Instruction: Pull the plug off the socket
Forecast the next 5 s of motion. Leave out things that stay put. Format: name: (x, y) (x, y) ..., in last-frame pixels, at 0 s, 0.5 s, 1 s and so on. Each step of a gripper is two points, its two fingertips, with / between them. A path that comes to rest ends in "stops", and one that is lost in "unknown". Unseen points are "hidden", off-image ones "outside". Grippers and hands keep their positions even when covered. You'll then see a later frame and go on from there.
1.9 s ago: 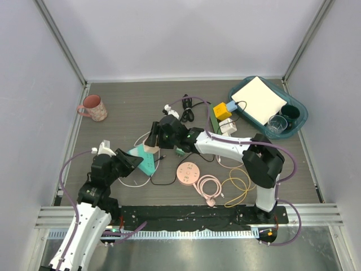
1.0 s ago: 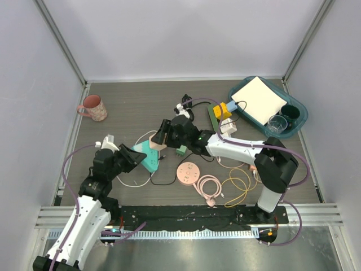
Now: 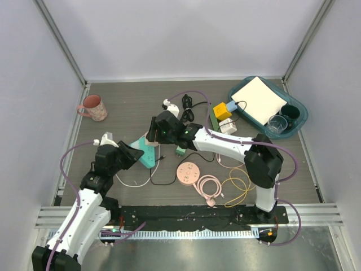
teal triangular socket: (144, 151) (145, 151) (144, 151) (143, 153) (143, 152) (143, 151) (137, 156) (129, 157) (123, 156) (122, 160) (121, 163)
pink cube adapter: (152, 139) (153, 139) (153, 139) (152, 141) (152, 140) (152, 139) (144, 138) (144, 141) (150, 141) (150, 130) (151, 118)
robot's left gripper: (138, 156)/(141, 152) (138, 156)/(142, 152) (138, 155)/(142, 152) (137, 158)/(140, 154) (137, 157)/(141, 154) (137, 155)/(141, 152) (134, 159)/(137, 155) (125, 161)/(129, 156) (117, 158)/(120, 153) (100, 160)/(113, 144) (115, 154)/(129, 142)
robot's right gripper: (148, 138)/(160, 139) (148, 139)/(160, 140) (148, 138)/(160, 139) (147, 140)/(159, 141) (148, 140)/(159, 141) (147, 139)/(158, 140) (147, 141)/(157, 143) (142, 145)/(151, 146) (154, 140)/(164, 140) (157, 132)/(167, 133) (147, 115)/(157, 117)

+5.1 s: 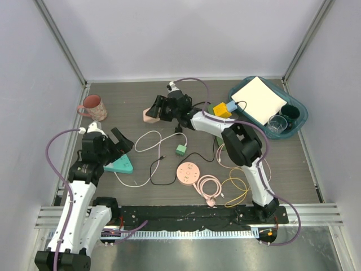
green power strip: (217, 124) (217, 124) (217, 124) (217, 124) (217, 124) (217, 124) (216, 124) (210, 128) (198, 139) stops
yellow cube adapter: (222, 111) (222, 111) (222, 111) (222, 111) (222, 111) (222, 111) (221, 111) (214, 112) (199, 122) stops
light blue charger plug: (231, 106) (231, 106) (231, 106) (231, 106) (231, 106) (231, 106) (231, 106) (224, 107) (208, 115) stops
white cube adapter: hidden hidden hidden (228, 126) (228, 126) (228, 126) (227, 126) (218, 129) (206, 138) stops
small white charger plug: hidden hidden hidden (227, 135) (227, 135) (227, 135) (226, 136) (216, 138) (204, 147) stops
bundled black power cord: (187, 109) (187, 109) (187, 109) (187, 109) (187, 109) (187, 109) (187, 109) (183, 110) (166, 117) stops
robot's left gripper: (117, 153)/(132, 143) (120, 152)/(135, 143) (119, 152)/(134, 143) (118, 151)/(133, 142) (118, 151)/(134, 142) (118, 151)/(134, 142) (119, 151)/(134, 142) (124, 150)/(137, 143) (147, 139)/(160, 132) (171, 133)/(183, 126) (183, 136)/(193, 129)
robot's right gripper: (147, 115)/(156, 117) (146, 110)/(156, 113) (168, 95)/(182, 101) (225, 99)/(242, 105) (228, 114)/(244, 120) (225, 120)/(238, 127) (222, 121)/(234, 127) (216, 124)/(224, 127) (203, 134)/(212, 136) stops

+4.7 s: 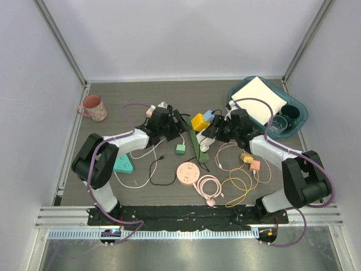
yellow cube adapter: (200, 123) (200, 123) (201, 123) (203, 124) (204, 128) stops
light blue charger plug: (209, 116) (209, 116) (210, 116) (212, 119) (214, 124) (213, 125) (213, 125) (214, 125) (214, 125) (219, 123) (223, 121)
white cube adapter: (206, 138) (206, 138) (207, 138) (207, 140) (206, 145) stops
small white charger plug: (204, 148) (204, 148) (205, 148) (204, 150) (203, 154) stops
robot's left gripper: (180, 134)/(191, 128) (186, 136)/(195, 130) (191, 136)/(197, 132) (196, 136)/(199, 133) (194, 138)/(198, 136) stops
robot's right gripper: (203, 134)/(212, 136) (203, 134)/(211, 137) (203, 135)/(211, 137) (205, 136)/(214, 139) (211, 121)/(225, 124) (214, 119)/(226, 123) (210, 121)/(219, 125) (209, 124)/(215, 127) (211, 125)/(214, 127) (215, 127)/(218, 129) (221, 124)/(224, 126)

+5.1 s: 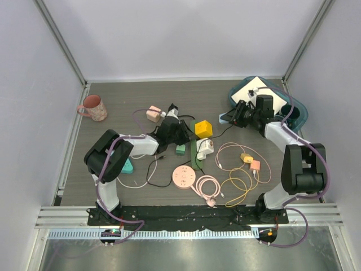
green power strip: (196, 145) (190, 135) (187, 127) (178, 139) (178, 143) (179, 144) stops
yellow cube adapter: (204, 129) (199, 119) (196, 112) (191, 125) (190, 129) (191, 130) stops
light blue charger plug: (224, 119) (226, 120) (222, 120) (213, 122) (214, 123) hidden hidden hidden hidden hidden hidden
white cube adapter: (205, 146) (201, 136) (197, 130) (189, 144) (188, 148) (189, 148) stops
small white charger plug: (201, 156) (198, 146) (194, 140) (184, 153) (182, 158) (183, 159) (183, 158) (185, 158) stops
robot's left gripper: (192, 138)/(196, 136) (187, 129)/(191, 128) (185, 118)/(189, 117) (177, 134)/(181, 133) (177, 136)/(181, 135) (178, 136)/(182, 135) (178, 136)/(182, 135) (179, 137)/(183, 136) (177, 137)/(186, 135) (178, 139)/(187, 137) (183, 140)/(185, 140)
robot's right gripper: (222, 118)/(225, 120) (225, 120)/(229, 121) (220, 118)/(223, 120) (213, 113)/(223, 120) (205, 111)/(217, 117) (192, 120)/(203, 126) (188, 126)/(200, 133) (187, 126)/(194, 131) stops

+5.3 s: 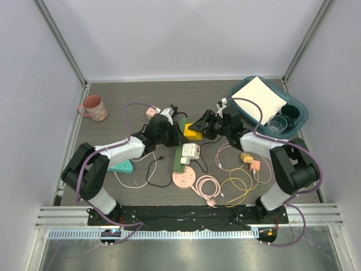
green power strip: (182, 145) (184, 145) (187, 143) (188, 141) (188, 140) (188, 140) (182, 140) (169, 138) (162, 141) (154, 145) (149, 147)
yellow cube adapter: (193, 132) (196, 131) (199, 129) (200, 127) (200, 126) (200, 126) (200, 122) (200, 108) (199, 108) stops
white cube adapter: (191, 151) (193, 151) (196, 150) (196, 148) (196, 147) (196, 147) (191, 146) (179, 143) (172, 147) (165, 152) (159, 156)
small white charger plug: (185, 161) (188, 161) (189, 160) (190, 158) (190, 158) (190, 158) (186, 156) (177, 153) (168, 158) (159, 163) (153, 166)
bundled black power cord: (170, 117) (174, 117) (179, 117) (183, 117) (184, 116) (184, 116) (179, 115) (166, 114) (160, 117) (154, 120) (150, 123)
robot's left gripper: (182, 141)/(186, 140) (184, 140)/(188, 140) (187, 139)/(191, 138) (189, 136)/(193, 135) (187, 136)/(191, 136) (187, 136)/(191, 135) (173, 135)/(178, 134) (168, 135)/(173, 133) (164, 135)/(169, 134) (155, 144)/(160, 143) (149, 142)/(155, 142)
robot's right gripper: (189, 128)/(196, 133) (194, 128)/(200, 133) (198, 127)/(204, 131) (199, 123)/(207, 127) (196, 125)/(204, 128) (198, 123)/(205, 127) (200, 118)/(208, 121) (196, 106)/(205, 110) (194, 103)/(202, 108) (193, 101)/(205, 108) (189, 111)/(202, 115)

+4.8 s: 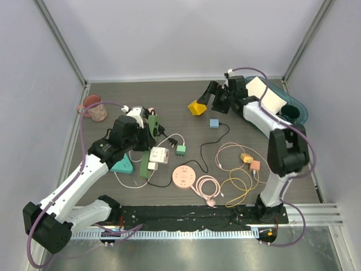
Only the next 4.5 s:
green power strip: (149, 147) (149, 147) (149, 148) (150, 149) (151, 150) (152, 150) (157, 148) (155, 149) (151, 149) (152, 147)
small white charger plug: (153, 166) (152, 167) (152, 168) (152, 168) (154, 169) (156, 169) (161, 167) (159, 168) (155, 169) (157, 167)
robot's right gripper: (197, 103)/(210, 109) (171, 146)/(183, 145) (157, 156)/(170, 153) (154, 155)/(165, 153) (157, 155)/(165, 154) (161, 154)/(168, 153) (167, 151)/(173, 151) (165, 152)/(173, 151) (161, 155)/(169, 155) (159, 156)/(166, 156)

